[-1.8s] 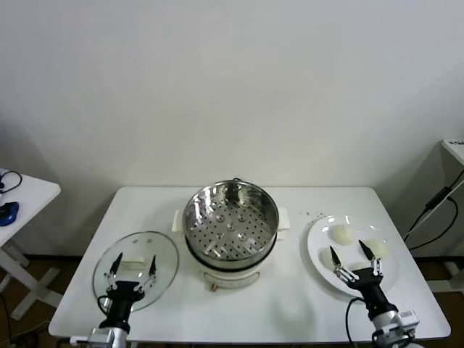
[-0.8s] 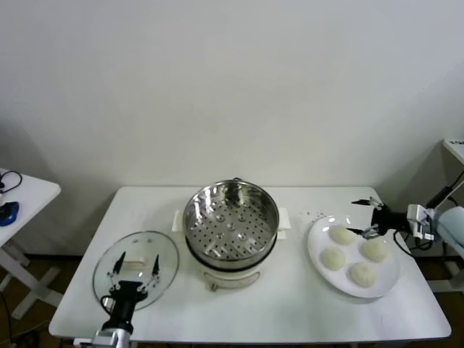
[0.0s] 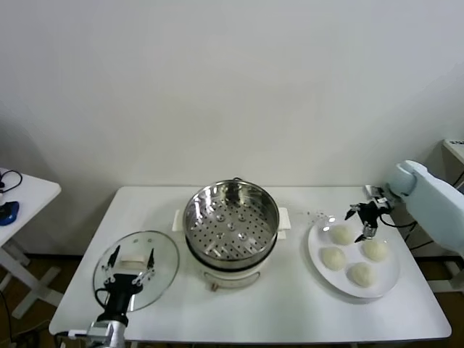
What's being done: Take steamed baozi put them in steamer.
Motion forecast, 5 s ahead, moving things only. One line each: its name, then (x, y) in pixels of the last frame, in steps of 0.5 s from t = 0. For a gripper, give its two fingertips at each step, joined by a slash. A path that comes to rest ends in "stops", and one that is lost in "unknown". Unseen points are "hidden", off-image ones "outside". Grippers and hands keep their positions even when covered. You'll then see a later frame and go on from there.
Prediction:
white steamed baozi: (342, 234) (341, 234) (340, 234) (336, 223) (333, 211) (305, 183) (261, 180) (242, 195) (239, 207) stops
robot's right gripper: (344, 221)/(353, 243) (340, 222)/(349, 244) (338, 225)/(347, 246) (338, 226)/(346, 244) (330, 207)/(339, 226) (288, 165)/(304, 182) (236, 177)/(259, 187) (227, 203)/(250, 208) stops

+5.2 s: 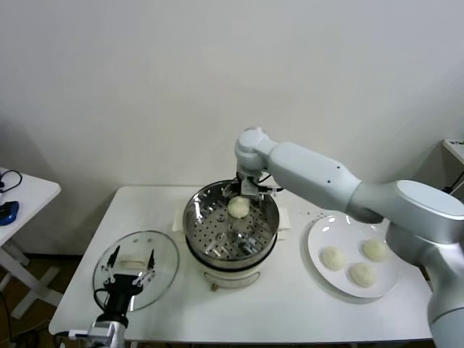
white steamed baozi: (333, 258) (333, 258) (333, 258) (333, 258) (333, 258) (332, 258) (330, 255) (327, 249) (308, 220) (275, 191) (240, 185)
robot's left gripper: (117, 248)/(150, 251) (117, 248)/(150, 251) (117, 247)/(150, 250) (126, 245)/(159, 250) (132, 248)/(164, 255) (132, 248)/(164, 254) (131, 249)/(163, 255) (130, 249)/(162, 255) (130, 247)/(163, 254) (133, 246)/(165, 253) (136, 244)/(168, 251)
robot's right gripper: (230, 201)/(256, 206) (265, 176)/(286, 195) (316, 193)/(330, 218) (330, 230)/(342, 255) (329, 243)/(340, 268) (328, 247)/(338, 271) (327, 249)/(336, 270) (325, 239)/(332, 260) (319, 193)/(323, 214) (280, 164)/(284, 185) (227, 185)/(231, 206)

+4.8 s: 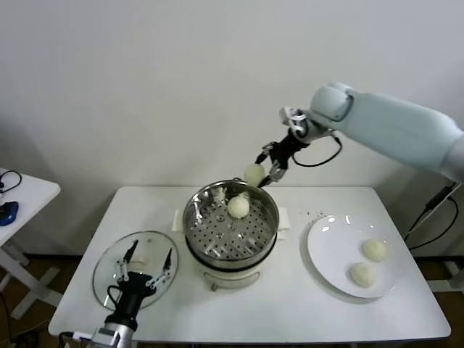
white steamed baozi: (254, 174) (219, 202) (213, 217) (213, 225) stops
robot's left gripper: (135, 243)/(168, 250) (135, 247)/(168, 255) (132, 249)/(165, 256) (132, 248)/(165, 255) (132, 247)/(165, 254) (131, 246)/(164, 254) (129, 244)/(162, 251) (134, 246)/(167, 252) (134, 248)/(167, 254) (133, 252)/(166, 258) (132, 252)/(165, 258)
robot's right gripper: (245, 172)/(249, 194) (212, 200)/(216, 221) (211, 212)/(216, 233) (210, 218)/(215, 239) (209, 216)/(215, 239) (225, 203)/(235, 227) (292, 198)/(307, 223) (341, 233)/(355, 259) (357, 257)/(370, 283) (357, 261)/(370, 288) (356, 264)/(368, 288)

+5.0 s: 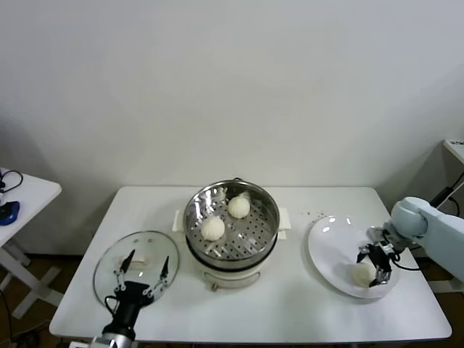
white steamed baozi: (364, 274) (363, 273) (341, 232) (303, 222) (260, 220) (241, 227) (238, 239) (235, 248) stops
robot's right gripper: (356, 264)/(368, 288) (356, 263)/(367, 285) (333, 224)/(346, 245) (285, 187)/(306, 202) (239, 210)/(264, 214) (218, 237)/(243, 236) (218, 249)/(243, 246) (222, 254)/(247, 250) (218, 251)/(248, 246) (230, 217)/(261, 221) (295, 195)/(316, 217)

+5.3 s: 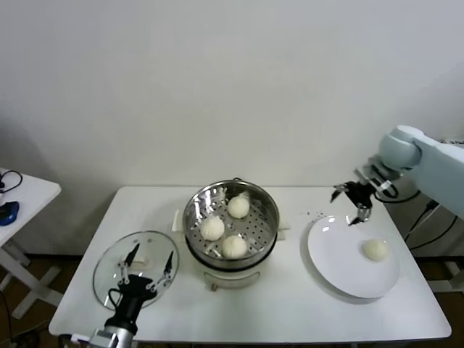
white steamed baozi: (375, 249) (375, 249) (375, 249) (375, 249) (375, 249) (374, 248) (362, 234) (321, 200) (278, 190) (262, 203) (255, 220)
robot's left gripper: (137, 246)/(169, 253) (135, 248)/(168, 254) (134, 248)/(166, 255) (134, 249)/(166, 255) (134, 248)/(166, 254) (133, 250)/(165, 255) (134, 249)/(166, 254) (141, 244)/(174, 251) (147, 241)/(180, 249) stops
robot's right gripper: (334, 205)/(351, 229) (369, 221)/(383, 246) (372, 233)/(385, 257) (369, 239)/(382, 262) (368, 242)/(380, 263) (369, 242)/(380, 262) (359, 228)/(367, 247) (317, 188)/(320, 207) (275, 180)/(277, 199) (252, 202)/(255, 221) (254, 214)/(258, 233)

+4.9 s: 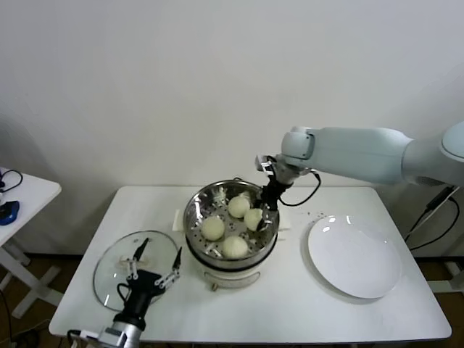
robot's left gripper: (145, 240)/(178, 249) (146, 242)/(178, 250) (144, 242)/(176, 250) (143, 241)/(175, 249) (138, 238)/(170, 246) (135, 236)/(168, 245) (125, 233)/(158, 244) (122, 242)/(141, 261) (124, 245)/(131, 265) (126, 244)/(131, 264) (126, 237)/(132, 256)
robot's right gripper: (253, 214)/(257, 232) (255, 218)/(259, 236) (254, 215)/(259, 238) (253, 205)/(258, 228) (255, 188)/(258, 213) (278, 169)/(275, 197) (303, 157)/(288, 182) (341, 171)/(317, 186) (359, 195)/(333, 205) (365, 205)/(338, 213) (363, 211)/(336, 219)

